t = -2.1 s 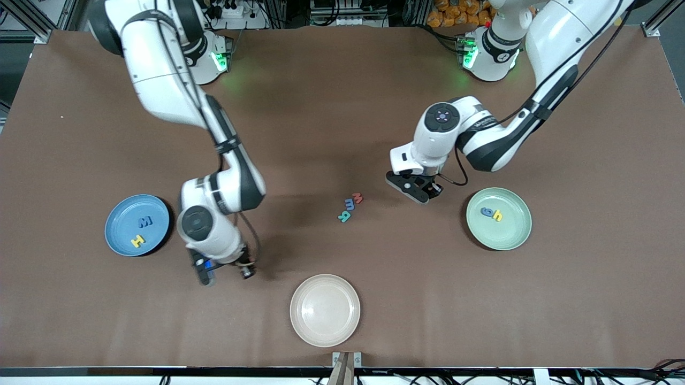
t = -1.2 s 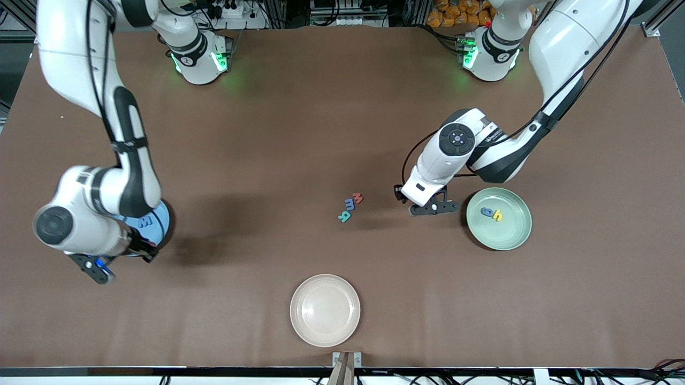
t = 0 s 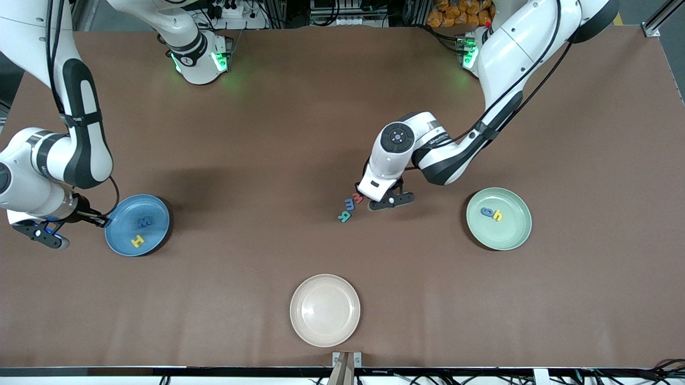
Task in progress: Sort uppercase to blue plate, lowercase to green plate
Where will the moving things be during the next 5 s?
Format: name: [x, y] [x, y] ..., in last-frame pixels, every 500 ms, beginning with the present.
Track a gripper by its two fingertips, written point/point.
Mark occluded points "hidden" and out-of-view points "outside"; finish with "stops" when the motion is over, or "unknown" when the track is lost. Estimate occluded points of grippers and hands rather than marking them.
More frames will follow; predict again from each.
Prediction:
robot's left gripper: [368, 196]/[381, 193] [363, 196]/[375, 193] [361, 199]/[373, 197] [359, 203]/[370, 199] [357, 201]/[368, 197] [356, 203]/[367, 199] [354, 202]/[366, 199] stops
robot's right gripper: [98, 217]/[108, 222] [108, 219]/[118, 224] [108, 219]/[118, 224] stops

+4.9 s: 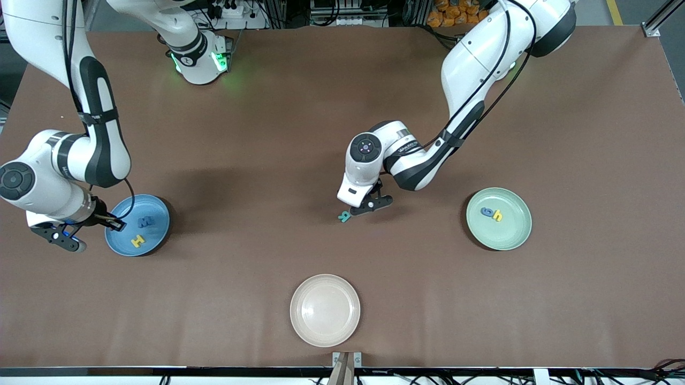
robot's left gripper: [354, 199]/[362, 197] [365, 202]/[372, 200] [380, 205]/[388, 203] [417, 210]/[425, 210] [478, 208]/[487, 209] [508, 214]/[517, 215] stops
robot's right gripper: [113, 221]/[123, 226] [115, 221]/[125, 227] [118, 222]/[128, 227] [122, 219]/[132, 224] [119, 209]/[141, 222] [165, 219]/[187, 238] [231, 232]/[247, 255] [277, 222]/[291, 247] [312, 214]/[325, 238] [328, 203]/[341, 226] [331, 205]/[344, 228]

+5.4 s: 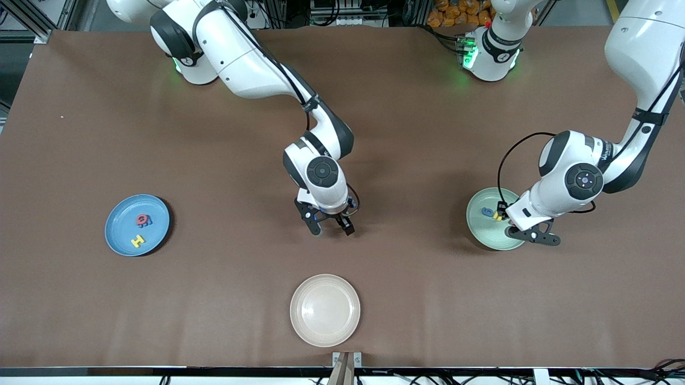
robot's left gripper: [504, 218]/[516, 220] [504, 220]/[521, 223] [508, 221]/[527, 225] [504, 220]/[534, 225] [506, 221]/[537, 226] [512, 223]/[544, 228] [513, 223]/[546, 228] [509, 222]/[543, 226] [499, 220]/[533, 223] [470, 206]/[503, 209] [413, 178]/[444, 189]
robot's right gripper: [333, 205]/[347, 228] [334, 204]/[348, 226] [338, 210]/[346, 221] [339, 215]/[343, 222] [302, 243]/[307, 250] [283, 242]/[288, 248] [259, 242]/[266, 247] [226, 246]/[233, 250] [186, 240]/[195, 243] [142, 227]/[151, 229] [133, 223]/[154, 226]

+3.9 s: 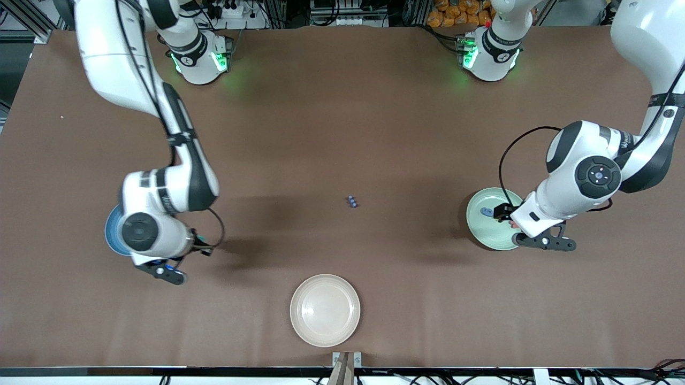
teal letter R: [199, 241] hidden hidden hidden hidden hidden [122, 230] stops
robot's left gripper: [501, 220]/[535, 224] [478, 210]/[511, 212] [418, 180]/[449, 190] [394, 182]/[415, 189] [396, 198]/[412, 196] [370, 199]/[385, 194] [360, 206]/[374, 200] [348, 204]/[362, 198] [351, 207]/[363, 202] [349, 206]/[360, 201] [347, 206]/[357, 202]
robot's right gripper: [193, 242]/[202, 245] [144, 228]/[154, 229] [135, 223]/[153, 226] [127, 226]/[158, 230] [123, 229]/[153, 234] [109, 229]/[140, 234] [101, 215]/[132, 219] [107, 202]/[137, 205] [112, 199]/[142, 202] stops

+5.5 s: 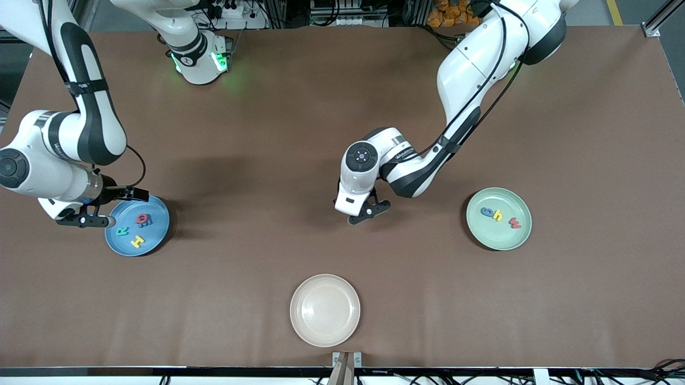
robot's left gripper: [351, 205]/[354, 204] [351, 207]/[354, 206] [378, 212]/[381, 211] [437, 211]/[440, 211] [493, 210]/[496, 210] [491, 209]/[496, 209] [499, 215]/[515, 214] [539, 207]/[578, 201] [582, 193]/[624, 183] [610, 180]/[655, 170] [614, 176]/[659, 166]
robot's right gripper: [117, 197]/[147, 198] [114, 198]/[145, 199] [119, 199]/[149, 199] [124, 195]/[155, 193] [121, 193]/[154, 191] [105, 191]/[140, 189] [72, 176]/[112, 173] [50, 156]/[95, 151] [35, 144]/[82, 139] [36, 140]/[82, 136] [35, 138]/[82, 134]

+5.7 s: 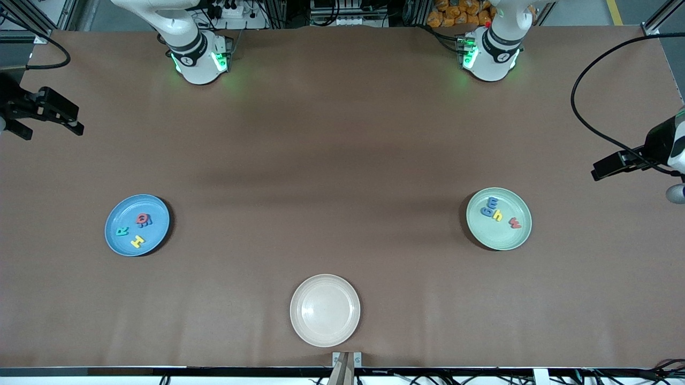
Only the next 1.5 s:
robot's left gripper: [595, 178]/[639, 167] [608, 168]/[652, 156] [612, 153]/[658, 141] [608, 148]/[653, 135]

